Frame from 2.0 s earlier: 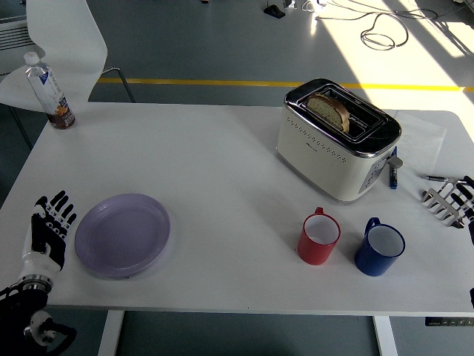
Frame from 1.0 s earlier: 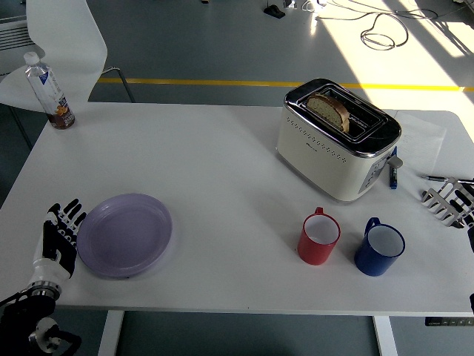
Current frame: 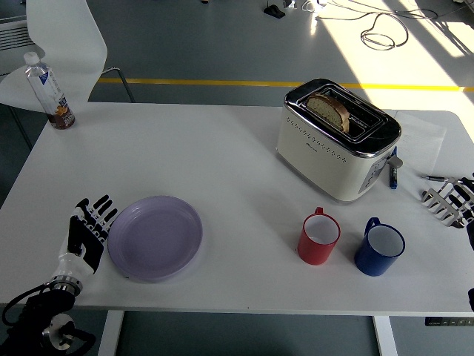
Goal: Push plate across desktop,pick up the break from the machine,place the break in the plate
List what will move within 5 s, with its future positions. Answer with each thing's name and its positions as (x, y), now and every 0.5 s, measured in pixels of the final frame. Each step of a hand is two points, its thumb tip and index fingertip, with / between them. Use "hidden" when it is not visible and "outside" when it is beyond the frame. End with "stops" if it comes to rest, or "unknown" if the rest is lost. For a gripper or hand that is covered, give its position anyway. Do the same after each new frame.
purple plate: (156, 238) (175, 244) (199, 254) (214, 262) stops
left robot hand: (87, 200)/(107, 196) (108, 203)/(130, 200) (134, 208)/(156, 206) (146, 211)/(168, 209) (122, 201)/(146, 197) (64, 181)/(89, 175) (45, 180)/(72, 174) (47, 187)/(72, 180) stops
right robot hand: (450, 195)/(455, 185) (447, 194)/(453, 185) (446, 198)/(452, 188) (446, 201)/(451, 191) (447, 175)/(453, 165) (449, 111)/(456, 100) (362, 88)/(379, 50) (312, 102)/(322, 59) (310, 110)/(319, 71) (322, 113)/(331, 84) (326, 115)/(334, 89)

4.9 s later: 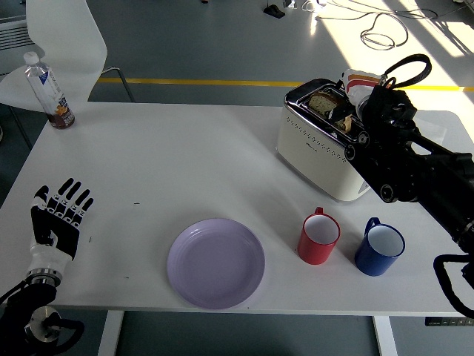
slice of bread: (328, 121) (327, 121) (328, 116) (314, 81) (276, 82) (240, 145) (225, 239) (224, 255) (219, 260) (216, 261) (216, 263)
left robot hand: (46, 186)/(72, 179) (46, 188)/(72, 180) (47, 192)/(72, 184) (48, 192)/(73, 185) (46, 192)/(71, 184) (45, 194)/(69, 185) (44, 196)/(68, 187) (43, 197)/(68, 189) (44, 198)/(69, 190) (42, 196)/(66, 187) (39, 193)/(64, 184)
right robot hand: (327, 115)/(335, 89) (324, 114)/(333, 88) (327, 105)/(332, 86) (308, 67)/(311, 50) (270, 65)/(271, 46) (235, 127)/(234, 106) (219, 220)/(219, 200) (220, 235)/(219, 216) (214, 237)/(209, 219) (207, 227)/(200, 198) (203, 172)/(200, 130)

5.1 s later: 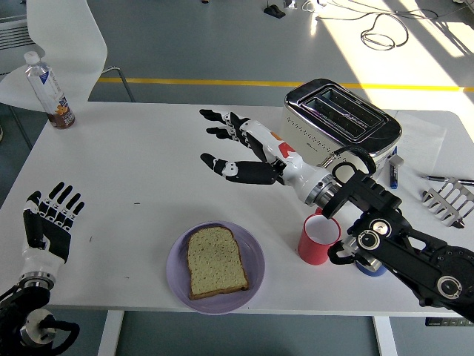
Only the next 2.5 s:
left robot hand: (39, 192)/(63, 183) (36, 185)/(61, 176) (24, 186)/(48, 177) (10, 181)/(35, 171) (11, 185)/(36, 175) (15, 191)/(39, 179)
right robot hand: (202, 156)/(200, 112) (416, 46)/(421, 23) outside outside outside outside

